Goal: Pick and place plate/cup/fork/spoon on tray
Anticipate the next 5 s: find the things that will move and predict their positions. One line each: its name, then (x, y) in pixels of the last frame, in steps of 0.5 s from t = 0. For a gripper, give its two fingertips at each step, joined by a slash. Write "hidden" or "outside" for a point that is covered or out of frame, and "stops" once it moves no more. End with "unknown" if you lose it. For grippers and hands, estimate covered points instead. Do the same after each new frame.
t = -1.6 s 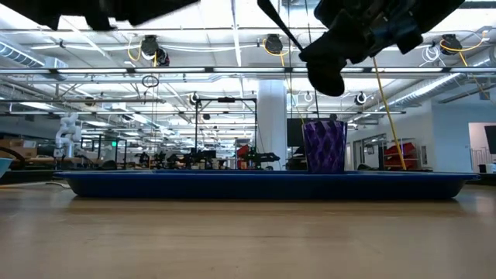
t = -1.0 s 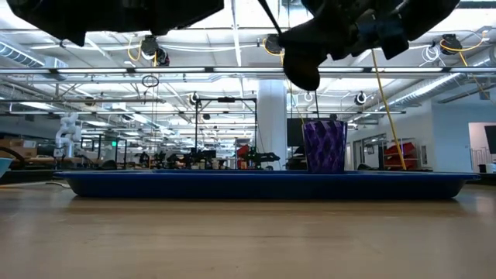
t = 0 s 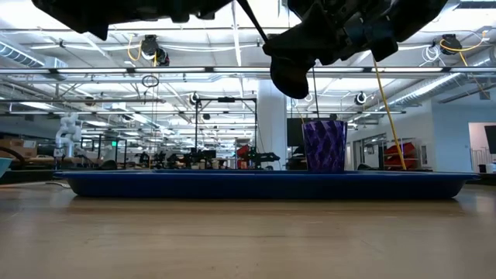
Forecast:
black spoon: (273, 50) (268, 65) (256, 83) (213, 116) (184, 148) (174, 166) hidden hidden hidden hidden hidden
robot's left gripper: outside outside (237, 38)/(237, 38) (218, 77)/(218, 78) (189, 114)/(189, 114) (187, 147)/(186, 150) (183, 149)/(178, 159) (174, 96)/(169, 101) (172, 132)/(172, 138) (142, 127)/(132, 126) (47, 133)/(11, 131)
robot's right gripper: (268, 46)/(267, 46) (268, 49)/(267, 50) (262, 67)/(256, 77) (271, 76)/(270, 84) (278, 61)/(276, 72) (279, 63)/(277, 73) (279, 63)/(277, 73) (277, 65)/(277, 74) (282, 73)/(281, 82) (291, 88)/(290, 96) (288, 77)/(287, 85)

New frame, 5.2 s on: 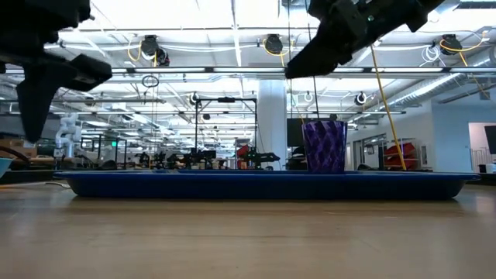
teal plate: (3, 167) (5, 169) (10, 160) (14, 166) (11, 177) (10, 177) (8, 175) (3, 168) (15, 126) (109, 114) (202, 101)
robot's left gripper: (33, 144)/outside (8, 179)/outside (2, 179)/outside (0, 164)/outside outside (19, 146)/outside outside outside outside (159, 92)/(158, 92) (181, 105)/(181, 105)
robot's right gripper: (288, 66)/(287, 75) (289, 61)/(287, 71) (289, 61)/(287, 71) (289, 61)/(287, 71) (289, 61)/(287, 71) (290, 63)/(288, 72) (290, 63)/(289, 73) (290, 63)/(289, 73) (290, 63)/(288, 73) (290, 64)/(288, 72) (298, 44)/(295, 55)

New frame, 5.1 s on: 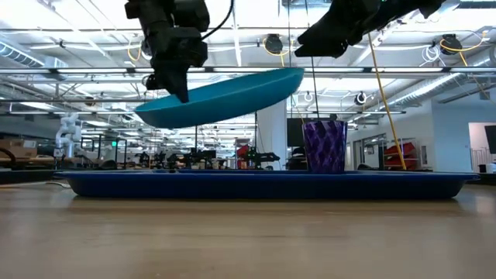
teal plate: (221, 98) (237, 146) (249, 159) (258, 171) (258, 171) (258, 171) (258, 171) (260, 171) (265, 171) stops
robot's left gripper: (186, 105)/(186, 105) (210, 132)/(210, 132) (216, 150)/(217, 149) (224, 135)/(225, 134) (187, 85)/(186, 84) (173, 98)/(171, 97) (163, 108)/(161, 106) (163, 112)/(161, 110) stops
robot's right gripper: (298, 42)/(296, 54) (300, 44)/(297, 56) (305, 52)/(302, 64) (315, 68)/(314, 80) (338, 92)/(329, 101) (325, 130)/(317, 133) (324, 156)/(318, 153) (337, 164)/(328, 159) (336, 165)/(329, 156) (333, 163)/(328, 152) (329, 159)/(325, 149)

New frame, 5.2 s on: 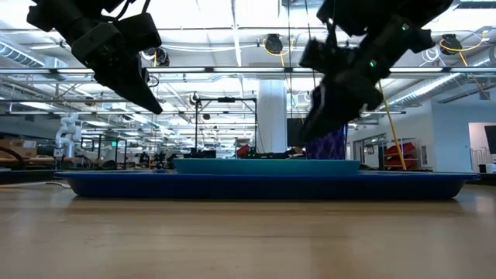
teal plate: (267, 171) (267, 171) (267, 171) (267, 171) (264, 171) (259, 171) (253, 171) stops
robot's right gripper: (304, 141)/(300, 137) (340, 104)/(312, 123) (341, 130)/(315, 138) (341, 147)/(318, 146) (349, 158)/(327, 152) (341, 162)/(325, 151) (299, 117)/(287, 112) (305, 143)/(291, 133) (328, 162)/(311, 150) (331, 152)/(316, 140) (318, 134)/(306, 126)

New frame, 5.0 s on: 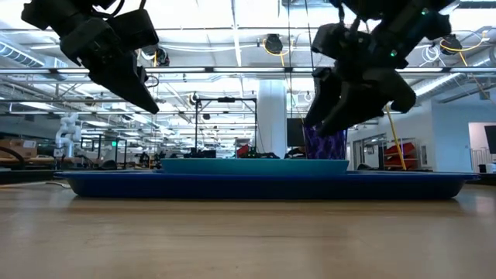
teal plate: (254, 171) (254, 171) (254, 171) (255, 171) (261, 171) (268, 171) (271, 171) stops
robot's left gripper: (158, 111)/(156, 109) (160, 111)/(158, 109) (159, 111)/(157, 110) (152, 126)/(150, 126) (148, 136)/(146, 135) (149, 136)/(147, 135) (150, 134)/(149, 133) (148, 136)/(146, 135) (94, 164)/(92, 163) (73, 158)/(70, 157) (45, 176)/(25, 178)
robot's right gripper: (318, 134)/(306, 126) (264, 118)/(261, 115) (262, 172)/(262, 172) (272, 178)/(272, 178) (278, 178)/(278, 178) (286, 180)/(286, 180) (288, 182)/(288, 182) (282, 135)/(280, 135) (283, 121)/(281, 121) (306, 151)/(304, 150) (300, 147)/(297, 146)

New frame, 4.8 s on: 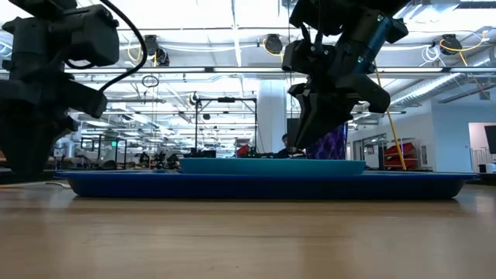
fork with orange handle: (31, 185) (31, 185) (31, 185) (32, 184) (29, 183) hidden (140, 112) (139, 127) (143, 134) (147, 140) (144, 143)
robot's left gripper: (36, 177)/(22, 176) (51, 175)/(35, 178) (41, 192)/(28, 197) (37, 195)/(37, 195) (13, 171)/(13, 171) (70, 146)/(70, 146) (178, 109)/(178, 109) (165, 131)/(165, 130) (177, 130)/(177, 129) (178, 132)/(178, 131) (154, 152)/(155, 151)
robot's right gripper: (300, 147)/(297, 146) (300, 147)/(298, 146) (301, 147)/(298, 146) (302, 148)/(299, 147) (302, 148)/(300, 147) (302, 148)/(300, 147) (310, 152)/(307, 151) (314, 154)/(311, 153) (317, 155)/(314, 154) stops

